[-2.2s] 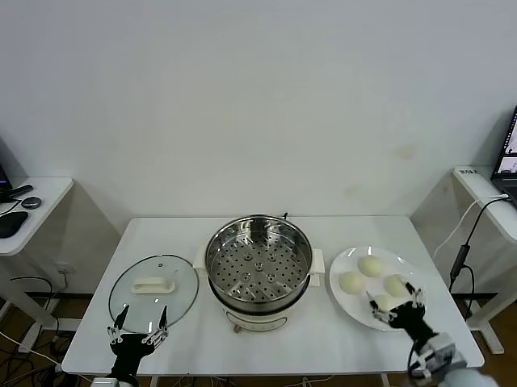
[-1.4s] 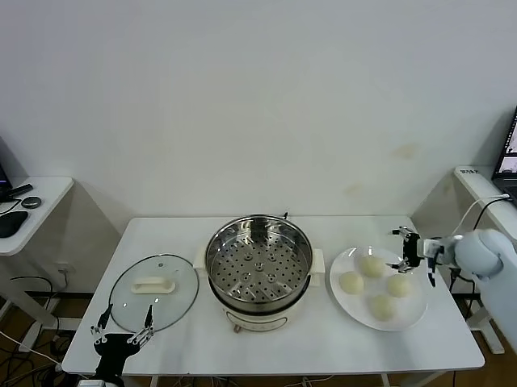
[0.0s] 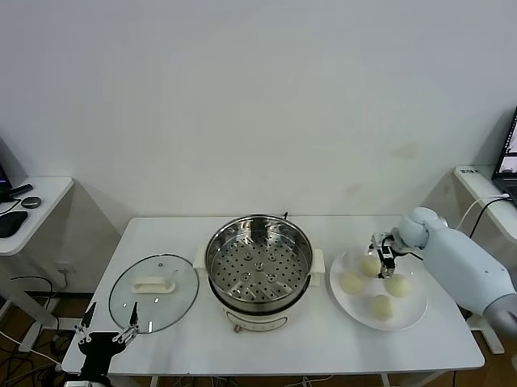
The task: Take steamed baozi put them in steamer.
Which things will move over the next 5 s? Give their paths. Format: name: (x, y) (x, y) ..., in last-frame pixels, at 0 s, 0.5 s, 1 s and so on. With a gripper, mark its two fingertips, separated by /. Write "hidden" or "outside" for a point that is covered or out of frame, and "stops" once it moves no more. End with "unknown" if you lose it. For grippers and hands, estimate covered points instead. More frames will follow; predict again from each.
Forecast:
white baozi: (371, 266) (362, 249) (354, 233) (345, 216) (289, 217) (261, 234) (260, 238) stops
robot's left gripper: (94, 302)/(134, 303) (91, 302)/(132, 302) (95, 299)/(135, 298) (92, 291)/(132, 290) (91, 289)/(131, 288) (87, 290)/(128, 289) (82, 290)/(124, 288) (80, 286)/(122, 284) (83, 284)/(125, 282) (83, 287)/(124, 285) (77, 291)/(119, 288)
robot's right gripper: (368, 252)/(375, 277) (370, 257)/(374, 273) (369, 253)/(373, 269) (337, 207)/(345, 224) (270, 214)/(284, 229) (253, 233)/(271, 241) (249, 236)/(270, 242) (247, 227)/(275, 236) (305, 208)/(326, 233) (357, 237)/(369, 265) (357, 258)/(367, 285)

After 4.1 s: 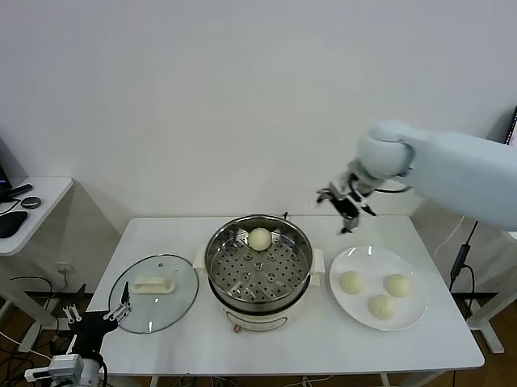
white baozi: (351, 282) (351, 282) (351, 282) (351, 282) (351, 280) (349, 244) (308, 217) (269, 234) (238, 249) (235, 252) (233, 254)
robot's left gripper: (84, 284)/(125, 282) (82, 288)/(124, 285) (77, 292)/(119, 288) (73, 292)/(115, 288) (71, 292)/(114, 289) (74, 288)/(116, 284) (78, 287)/(120, 284) (72, 287)/(114, 284) stops
robot's right gripper: (322, 210)/(341, 237) (359, 241)/(370, 270) (356, 261)/(365, 288) (349, 270)/(356, 294) (349, 274)/(353, 289) (347, 238)/(351, 254) (303, 210)/(307, 229) (257, 232)/(259, 250) (235, 244)/(237, 262) (229, 245)/(231, 271) (252, 226)/(258, 254)

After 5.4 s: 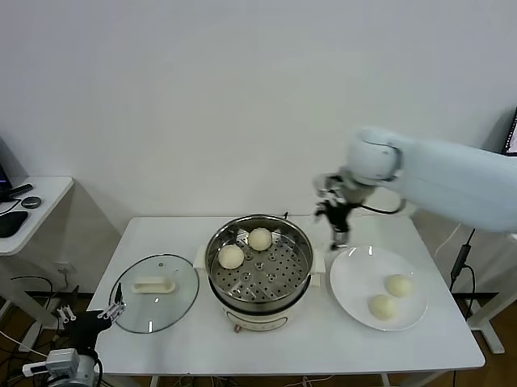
white baozi: (382, 306) (382, 306) (382, 306) (382, 306) (382, 303) (373, 279) (340, 230) (308, 248) (277, 267) (251, 282) (250, 282)
robot's left gripper: (77, 286)/(118, 283) (79, 287)/(120, 285) (73, 291)/(115, 288) (69, 291)/(111, 288) (68, 292)/(110, 288) (67, 288)/(110, 285) (68, 283)/(110, 280) (61, 285)/(104, 281) (58, 287)/(101, 282) (57, 288)/(101, 283) (58, 283)/(102, 278)
robot's right gripper: (318, 224)/(330, 253) (381, 255)/(395, 285) (387, 281)/(400, 310) (380, 291)/(392, 319) (377, 298)/(384, 317) (371, 276)/(376, 289) (329, 215)/(336, 230) (259, 244)/(273, 254) (241, 274)/(259, 280) (236, 283)/(263, 289) (252, 240)/(282, 256)

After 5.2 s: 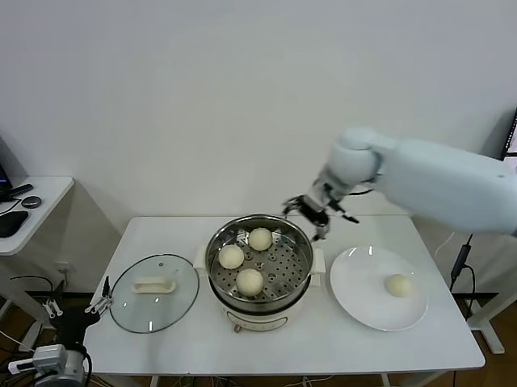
white baozi: (397, 285) (397, 285) (397, 285) (397, 285) (398, 284) (395, 274) (346, 230) (301, 238) (289, 249) (284, 258) (280, 263)
robot's left gripper: (62, 280)/(105, 276) (72, 278)/(114, 276) (69, 283)/(111, 280) (68, 286)/(109, 282) (67, 288)/(109, 284) (67, 285)/(109, 282) (72, 280)/(114, 277) (73, 277)/(115, 274) (65, 279)/(108, 275) stops
robot's right gripper: (284, 221)/(308, 244) (370, 227)/(382, 256) (404, 259)/(413, 287) (402, 270)/(410, 297) (396, 274)/(401, 295) (395, 272)/(398, 285) (350, 220)/(353, 235) (299, 229)/(301, 245) (288, 248)/(289, 262) (282, 253)/(283, 270) (283, 239)/(285, 269)

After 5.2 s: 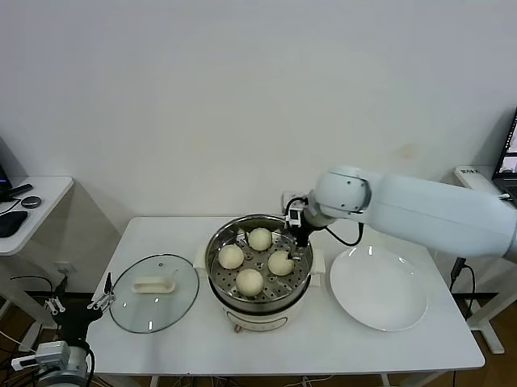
glass lid with white handle: (154, 293) (154, 293) (154, 293) (154, 293) (154, 293) (154, 293) (154, 293) (147, 290) (131, 284) (134, 264) (189, 252)
robot's left gripper: (65, 277)/(107, 272) (71, 277)/(114, 275) (85, 279)/(126, 277) (89, 279)/(127, 289) (132, 276)/(145, 295) (149, 267)/(152, 286) (153, 259)/(154, 278) (151, 265)/(152, 273) (135, 258)/(135, 260) (119, 231)/(120, 234) (180, 219)/(181, 221)
robot's right gripper: (285, 229)/(285, 260) (298, 201)/(286, 230) (334, 193)/(308, 214) (412, 257)/(378, 265) (452, 281)/(414, 283) (455, 292)/(416, 291) (454, 296)/(415, 295) (453, 296)/(413, 296) (445, 293)/(406, 295) (428, 292)/(391, 296) (410, 291)/(376, 296)

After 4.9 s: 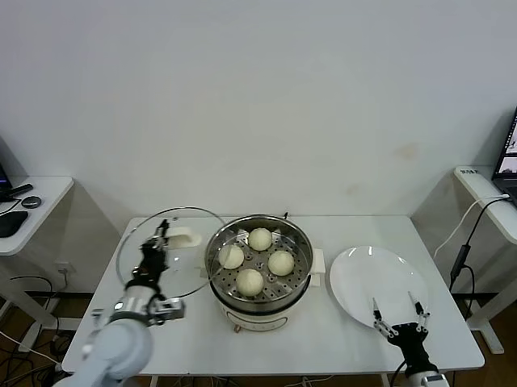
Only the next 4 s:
glass lid with white handle: (172, 253) (234, 248) (260, 255) stops
robot's left gripper: (162, 222)/(163, 225) (227, 215)/(228, 218) (256, 223)/(256, 225) (257, 225)/(257, 227) (256, 228)/(256, 231) (255, 227)/(256, 237) (236, 240)/(258, 264) (157, 282)/(201, 291) (131, 325)/(173, 325)
robot's right gripper: (414, 292)/(379, 297) (403, 291)/(369, 297) (403, 291)/(369, 298) (403, 292)/(369, 299) (403, 293)/(369, 299) (402, 293)/(369, 300) (399, 296)/(365, 304) (393, 299)/(360, 307) (392, 310)/(359, 319)

